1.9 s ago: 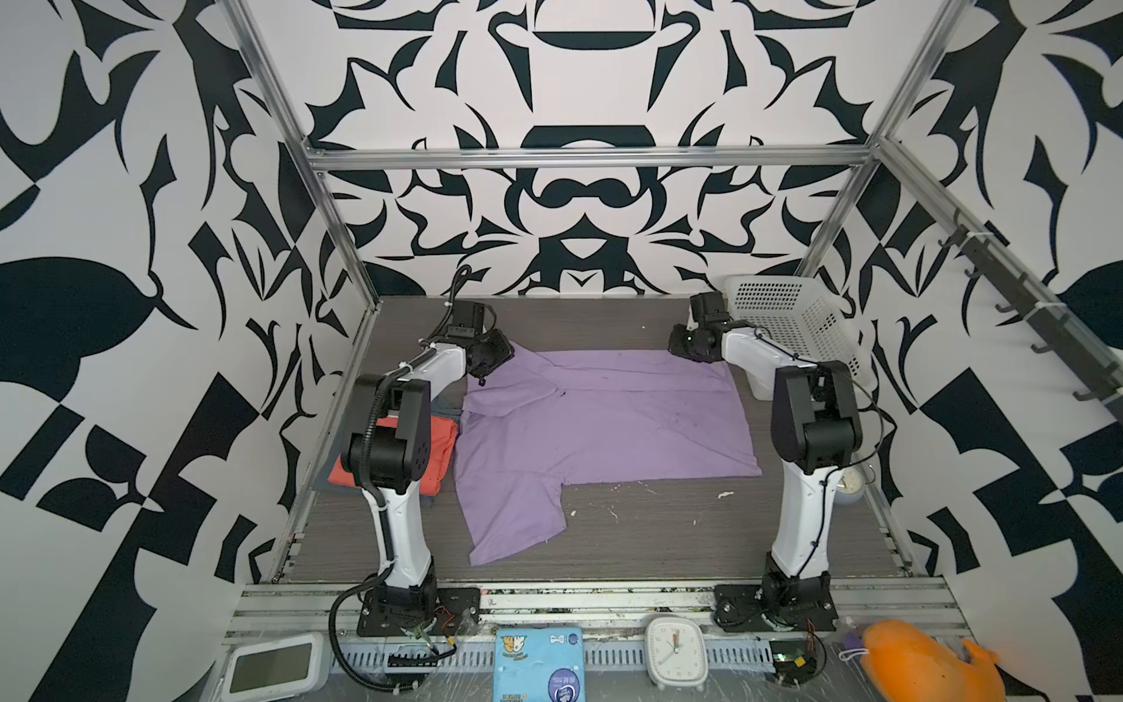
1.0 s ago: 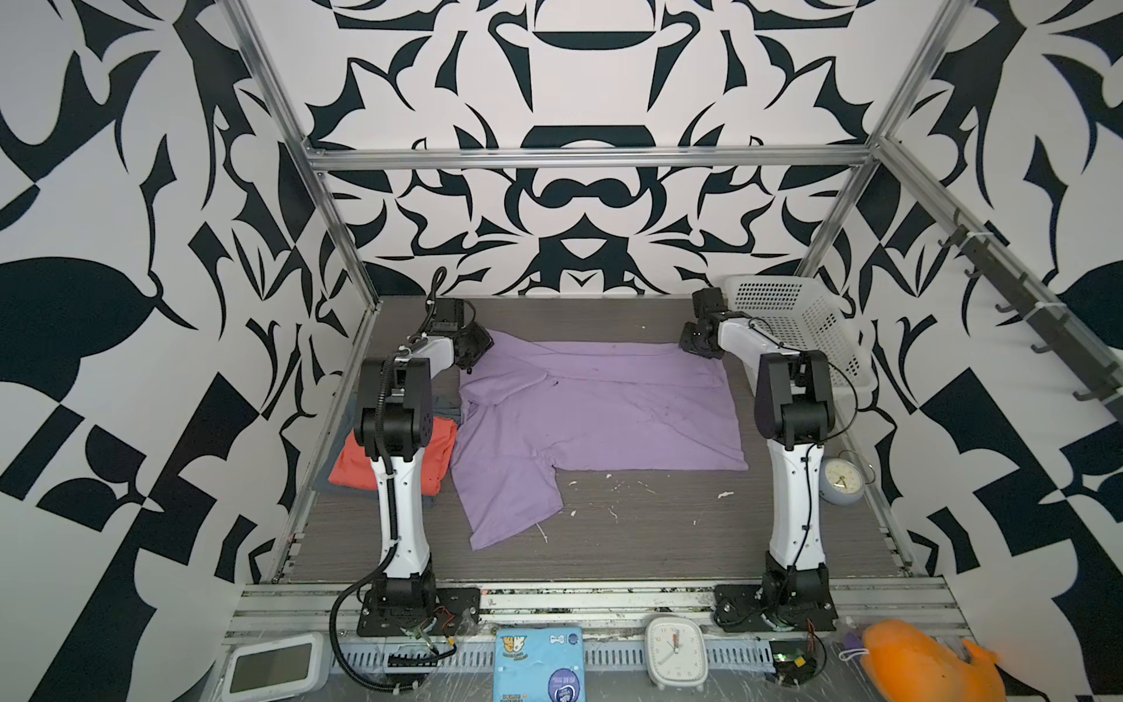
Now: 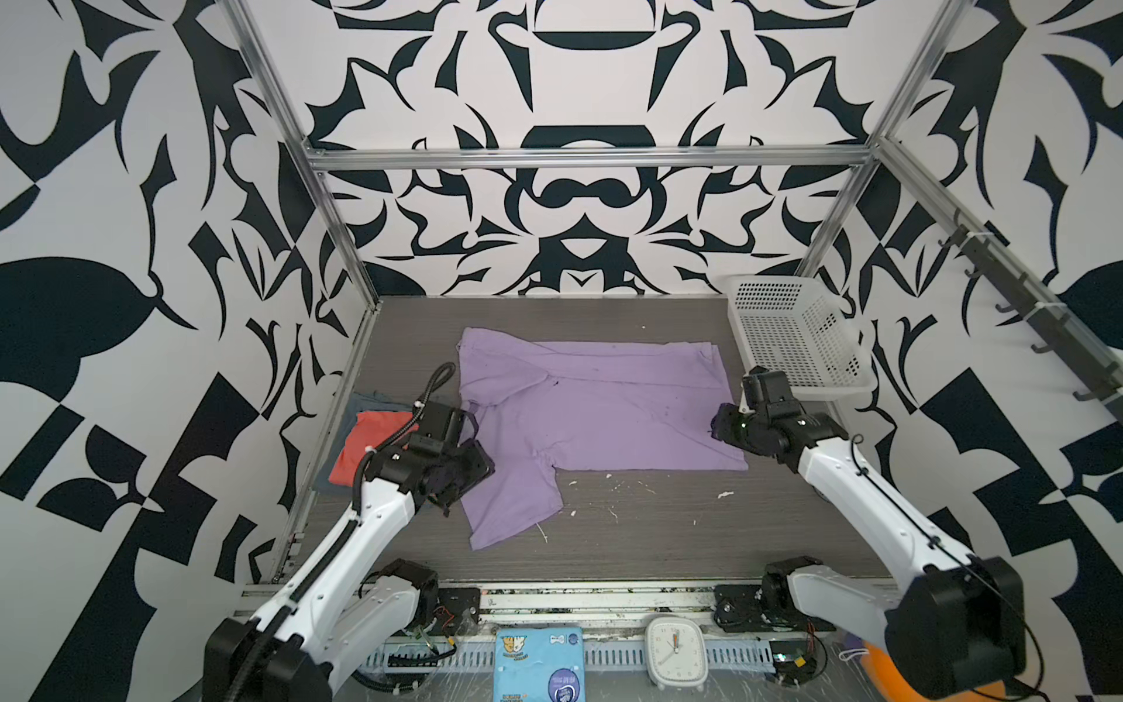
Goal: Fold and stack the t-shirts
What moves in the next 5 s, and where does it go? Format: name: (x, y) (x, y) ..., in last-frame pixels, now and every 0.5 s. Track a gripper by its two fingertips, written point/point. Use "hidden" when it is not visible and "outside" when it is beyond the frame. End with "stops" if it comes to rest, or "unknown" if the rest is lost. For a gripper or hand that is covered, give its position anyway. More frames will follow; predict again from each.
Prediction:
purple t-shirt: (572, 419) (572, 419) (572, 419) (574, 419) (574, 418) (576, 415) (586, 409) (593, 405) stops
robot's left gripper: (473, 479)/(493, 464) (467, 539)/(492, 524) (462, 561)/(486, 544) (495, 520)/(496, 519) (493, 512)/(494, 511) (490, 494)/(491, 493) (492, 432)/(493, 431) (497, 411)/(498, 410) (494, 411)/(495, 411) (489, 419)/(490, 419) (486, 402)/(488, 401)
robot's right gripper: (712, 422)/(734, 431) (721, 442)/(747, 453) (734, 435)/(759, 450) (732, 454)/(756, 472) (731, 457)/(750, 473) (746, 461)/(746, 461) (759, 448)/(759, 448) (742, 460)/(756, 471) (735, 463)/(750, 476) (743, 468)/(743, 469) (752, 441)/(752, 441)

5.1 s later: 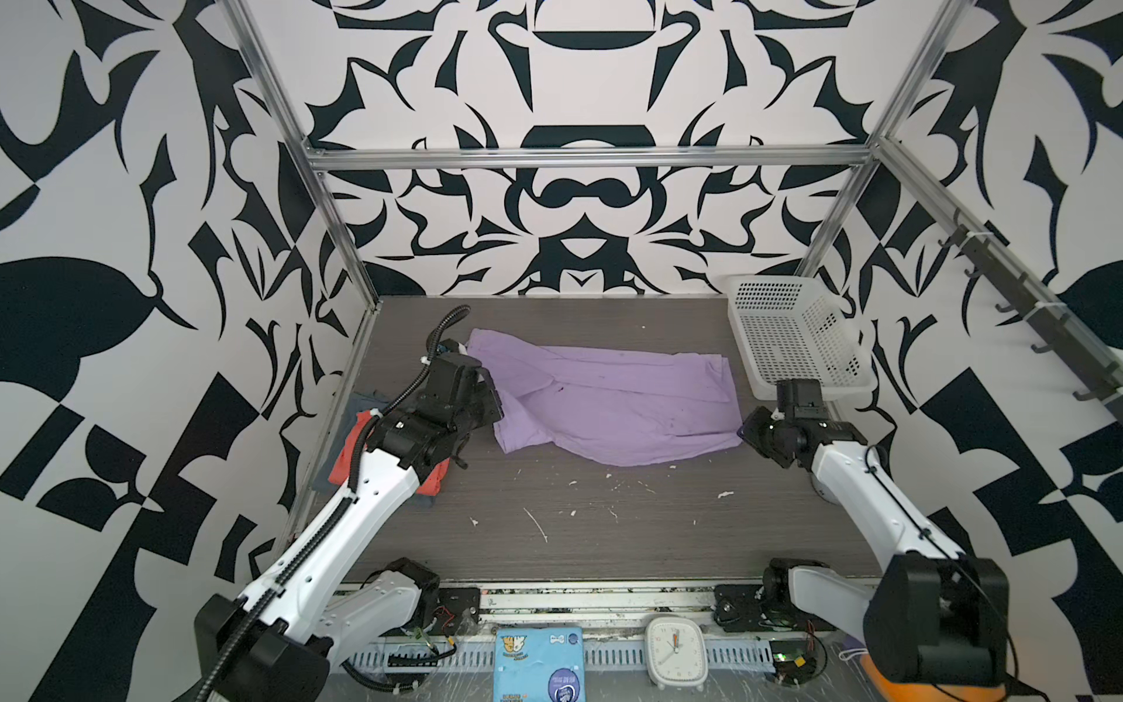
robot's left gripper: (487, 396)/(489, 395) (483, 363)/(484, 363) (491, 344)/(492, 344) (471, 330)/(488, 321) (461, 393)/(482, 382) (464, 419)/(485, 407) (465, 420)/(473, 415) (472, 415)/(474, 414) (463, 386)/(465, 385) (453, 405)/(465, 400) (461, 377)/(480, 367)
robot's right gripper: (750, 435)/(750, 435) (739, 406)/(739, 407) (737, 399)/(738, 400) (733, 382)/(744, 390) (698, 381)/(710, 388) (684, 401)/(695, 407) (700, 395)/(711, 401) (712, 401)/(722, 408) (715, 406)/(725, 413) (719, 403)/(729, 409) (716, 373)/(727, 380)

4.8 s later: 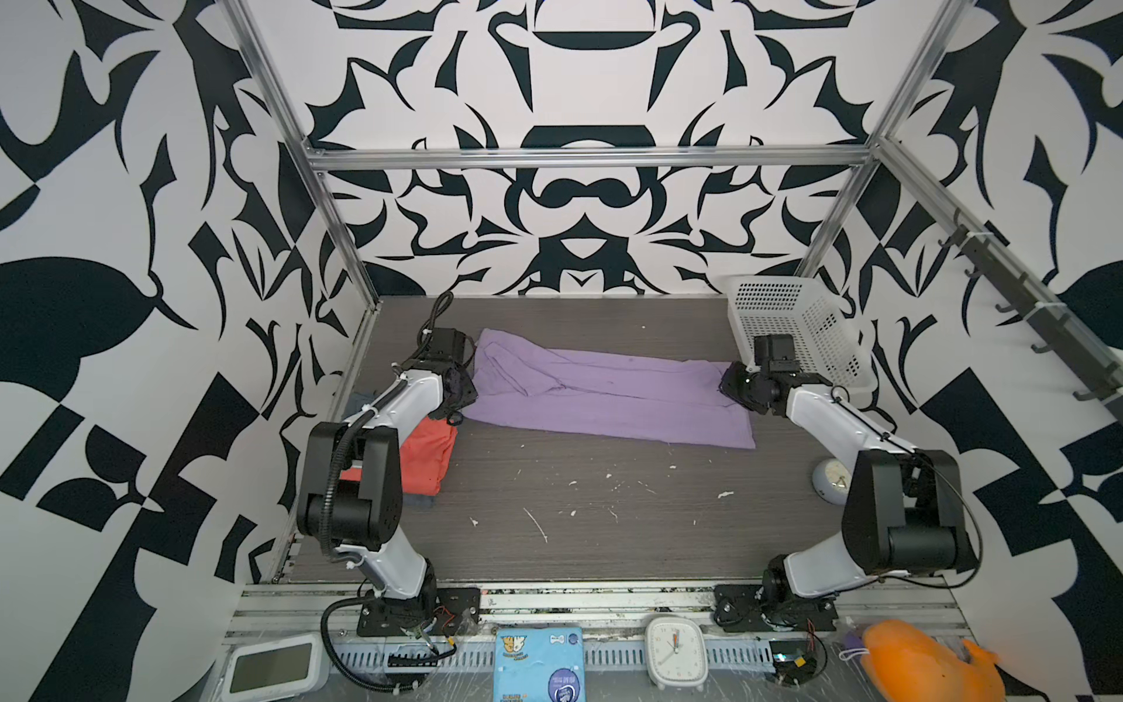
purple t-shirt: (604, 393) (603, 394) (605, 395) (609, 388) (617, 404) (621, 412) (621, 412) (618, 419) (615, 426) (609, 425) (605, 424)
robot's left gripper: (446, 404)/(463, 396) (493, 373)/(510, 363) (501, 380)/(517, 368) (527, 335)/(540, 326) (567, 322)/(579, 315) (548, 303)/(563, 295) (560, 337)/(575, 328) (557, 344)/(585, 327) (571, 333)/(598, 318) stops
robot's right gripper: (722, 383)/(733, 389) (700, 378)/(711, 383) (700, 393)/(710, 398) (675, 433)/(686, 438) (635, 463)/(646, 468) (642, 458)/(658, 461) (619, 434)/(635, 435) (607, 457)/(621, 457) (579, 487)/(593, 485) (562, 487)/(576, 485) (567, 493)/(581, 490)

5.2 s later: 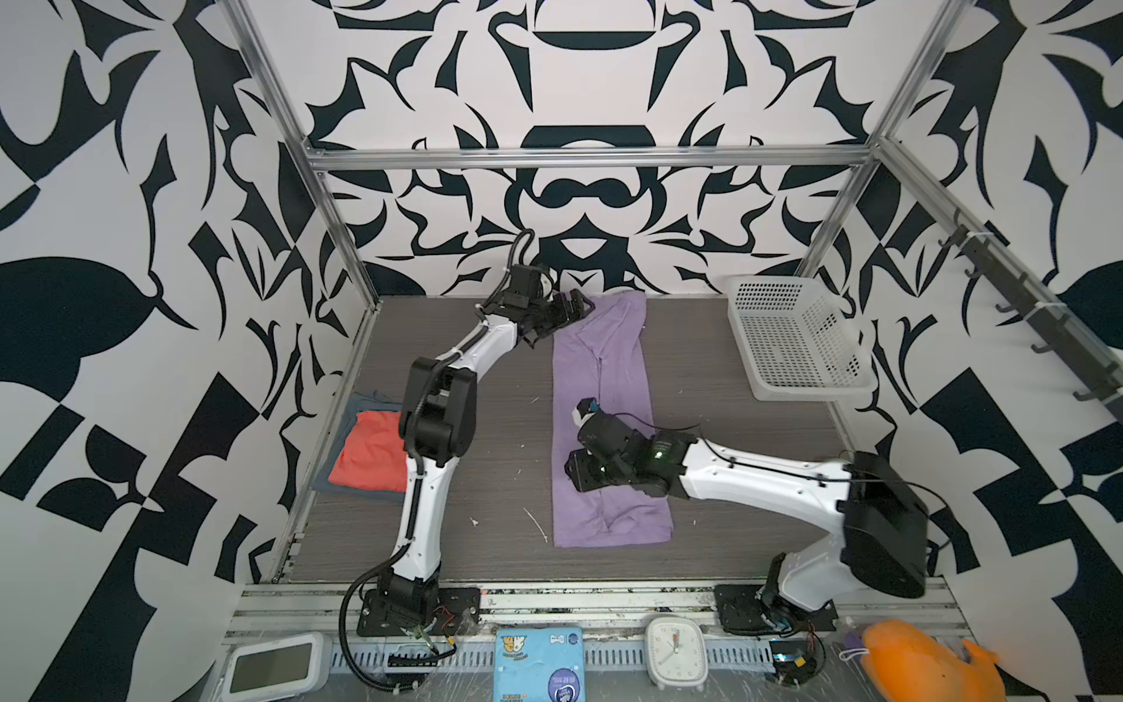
purple t-shirt: (605, 425) (605, 425) (605, 425) (605, 425) (605, 425) (605, 425) (605, 425) (603, 418) (601, 389) (600, 375) (600, 372)
robot's left gripper: (565, 319)/(593, 305) (554, 379)/(587, 362) (543, 413)/(575, 392) (532, 491)/(565, 473) (538, 552)/(567, 539) (555, 544)/(569, 537) (559, 538)/(560, 538) (568, 525)/(569, 524) (562, 421)/(563, 421) (560, 376)/(561, 375) (554, 365)/(562, 359)
robot's right gripper: (565, 469)/(582, 465) (639, 396)/(670, 401) (687, 396)/(726, 409) (662, 462)/(692, 470) (661, 507)/(685, 515) (657, 524)/(678, 531) (660, 523)/(660, 523) (648, 511)/(648, 511) (646, 430)/(646, 430) (635, 382)/(635, 382) (630, 369)/(641, 372)

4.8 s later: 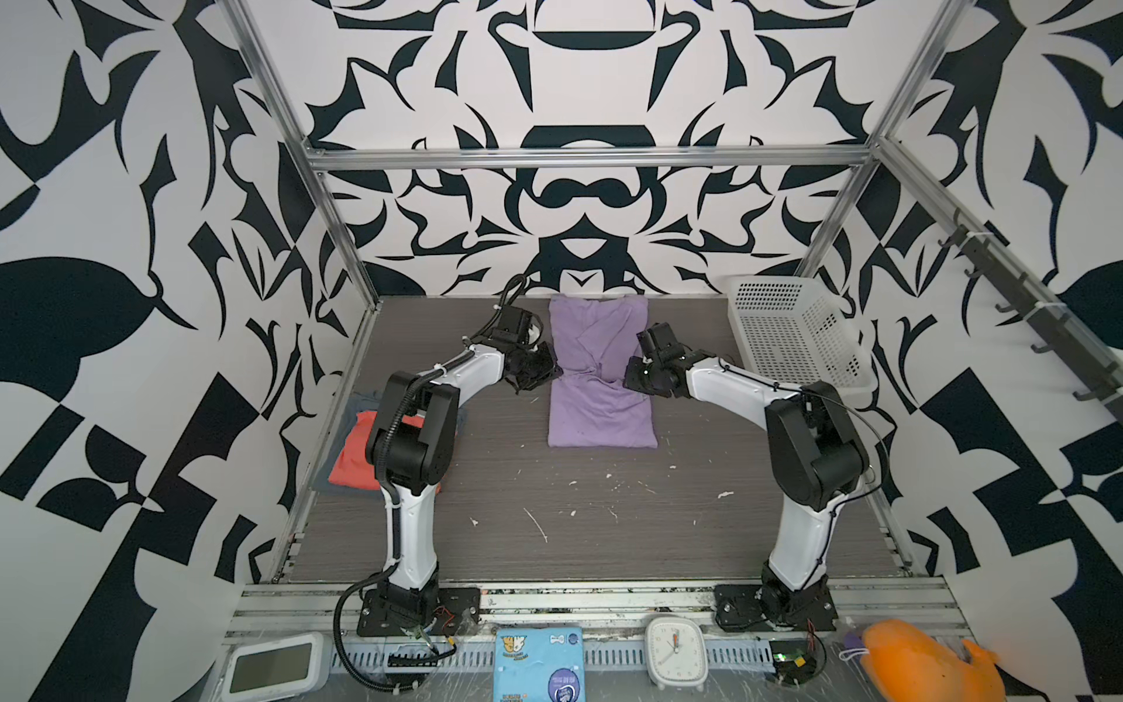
purple t-shirt: (600, 372) (600, 372) (600, 372) (600, 372) (600, 372) (599, 373) (598, 390) (605, 412) (602, 384) (598, 379) (597, 374)
robot's left gripper: (560, 372)/(561, 372) (530, 339)/(545, 327) (512, 392)/(536, 376) (528, 461)/(555, 442) (545, 453)/(565, 437) (561, 442)/(561, 441) (557, 466)/(558, 465) (563, 466)/(564, 465) (572, 376)/(573, 376) (566, 339)/(567, 338) (558, 336)/(566, 324)
robot's right gripper: (634, 379)/(634, 379) (641, 335)/(655, 340) (651, 398)/(675, 408) (649, 449)/(675, 465) (642, 442)/(659, 455) (648, 446)/(648, 446) (650, 461)/(650, 461) (664, 471)/(664, 471) (634, 378)/(635, 379) (641, 344)/(642, 344) (641, 350)/(641, 350)

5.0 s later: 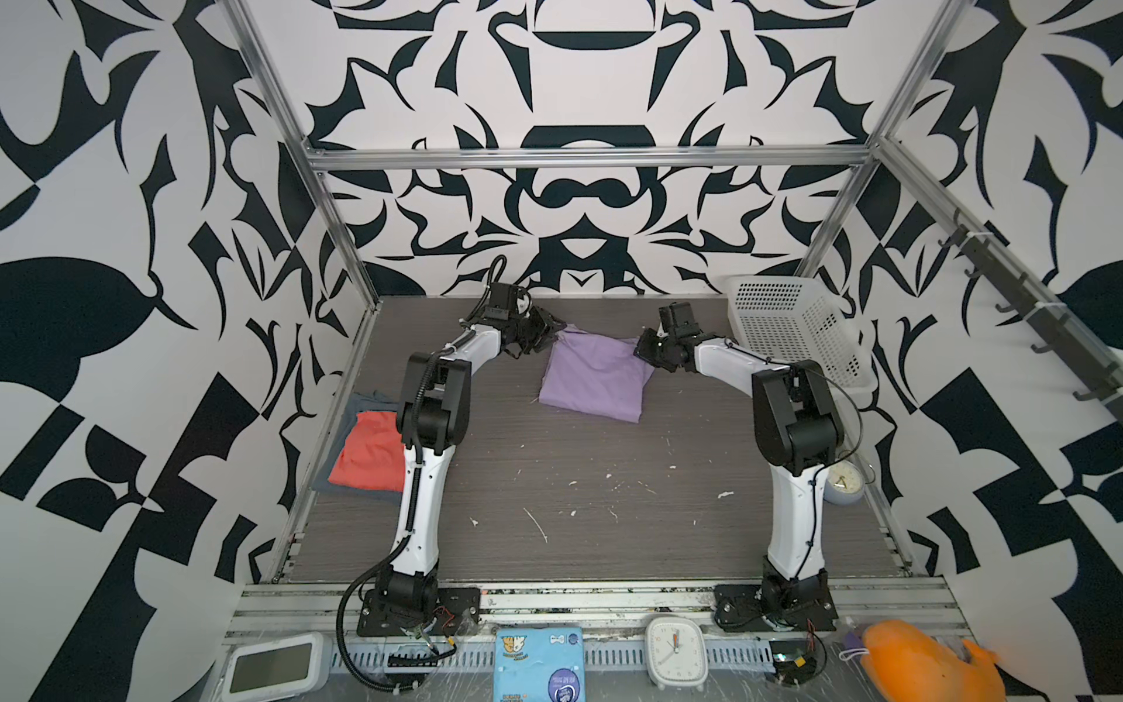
purple t-shirt: (597, 374) (597, 374) (597, 374) (597, 374) (601, 377) (602, 397) (602, 402) (602, 402) (597, 394) (593, 391) (580, 379)
robot's left gripper: (558, 336)/(566, 324) (537, 331)/(550, 316) (572, 339)/(590, 326) (578, 341)/(592, 324) (568, 350)/(581, 334) (559, 383)/(571, 365) (539, 388)/(566, 374) (536, 420)/(566, 411) (562, 408)/(582, 396) (569, 405)/(570, 404) (557, 379)/(559, 378)
robot's right gripper: (641, 350)/(641, 350) (654, 335)/(665, 341) (626, 340)/(636, 344) (628, 339)/(638, 344) (626, 340)/(634, 344) (625, 364)/(635, 366) (625, 363)/(637, 364) (617, 403)/(630, 404) (608, 393)/(620, 395) (603, 388)/(614, 390) (614, 355)/(629, 358)

